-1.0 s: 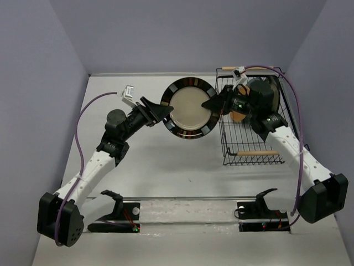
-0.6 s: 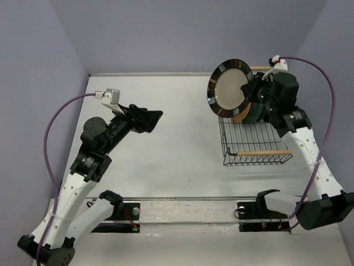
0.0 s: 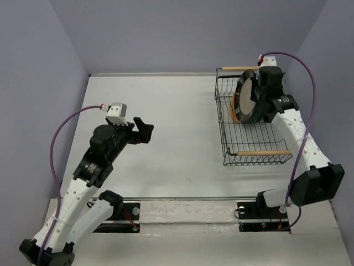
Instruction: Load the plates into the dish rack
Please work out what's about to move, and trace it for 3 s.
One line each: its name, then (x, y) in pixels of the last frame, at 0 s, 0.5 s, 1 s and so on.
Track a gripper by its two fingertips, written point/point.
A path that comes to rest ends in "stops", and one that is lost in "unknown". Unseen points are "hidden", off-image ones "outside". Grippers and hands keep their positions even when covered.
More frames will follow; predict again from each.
cream plate with dark striped rim: (247, 96) (242, 99) (239, 100) (237, 100) (235, 99) stops
robot's right gripper: (256, 90)/(258, 90) (249, 93)/(251, 92) (246, 93)/(248, 93) (243, 93)/(245, 93) (241, 88)/(245, 87) (235, 86)/(250, 83) (238, 68)/(257, 67)

